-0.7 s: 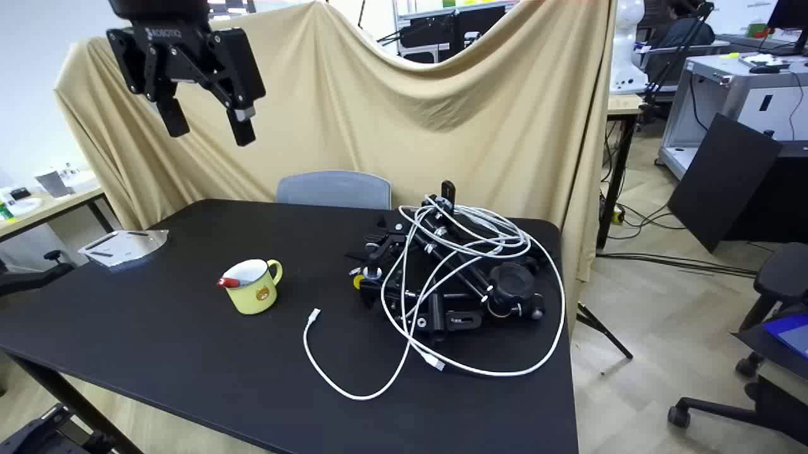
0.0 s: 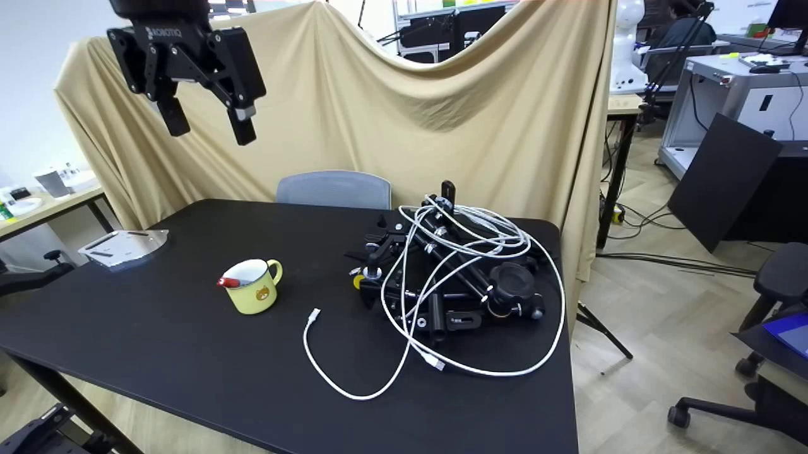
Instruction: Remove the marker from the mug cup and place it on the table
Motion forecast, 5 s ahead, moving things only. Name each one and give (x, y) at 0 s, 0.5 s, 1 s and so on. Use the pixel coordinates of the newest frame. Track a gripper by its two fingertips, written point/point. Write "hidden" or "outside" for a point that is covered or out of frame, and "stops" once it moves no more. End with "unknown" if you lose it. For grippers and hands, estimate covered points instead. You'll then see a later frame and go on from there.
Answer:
black two-finger gripper: (178, 134)/(246, 141) (172, 166)/(236, 169) (167, 199)/(226, 197) (162, 231)/(216, 225) (167, 253)/(220, 246) (172, 275)/(223, 266) (184, 284)/(232, 275) (199, 282)/(241, 273) (208, 281)/(240, 274) (213, 281)/(232, 276) (214, 279)/(223, 275)

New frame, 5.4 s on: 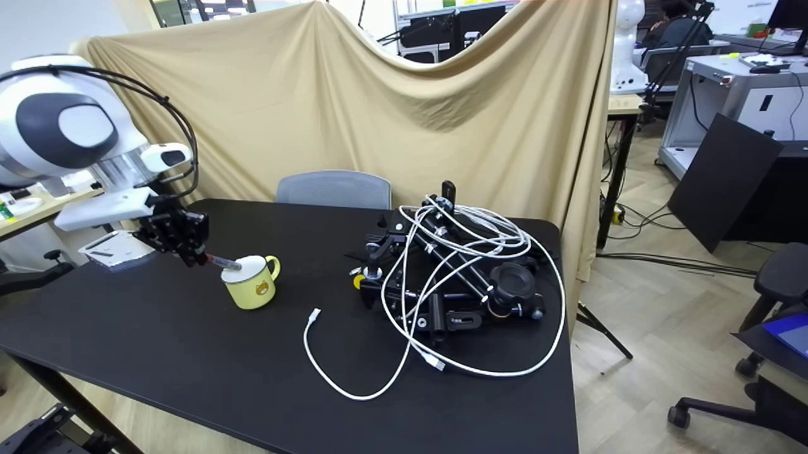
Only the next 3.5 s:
red-capped marker: (220, 261) (202, 239) (202, 243) (205, 253) (207, 261) (219, 258) (223, 260) (217, 265)
black two-finger gripper: (194, 264)/(203, 260) (174, 241)/(183, 237) (178, 247)/(187, 243) (182, 257)/(192, 253) (185, 265)/(194, 261) (196, 265)/(205, 260) (201, 270)/(209, 265) (196, 276)/(205, 271)

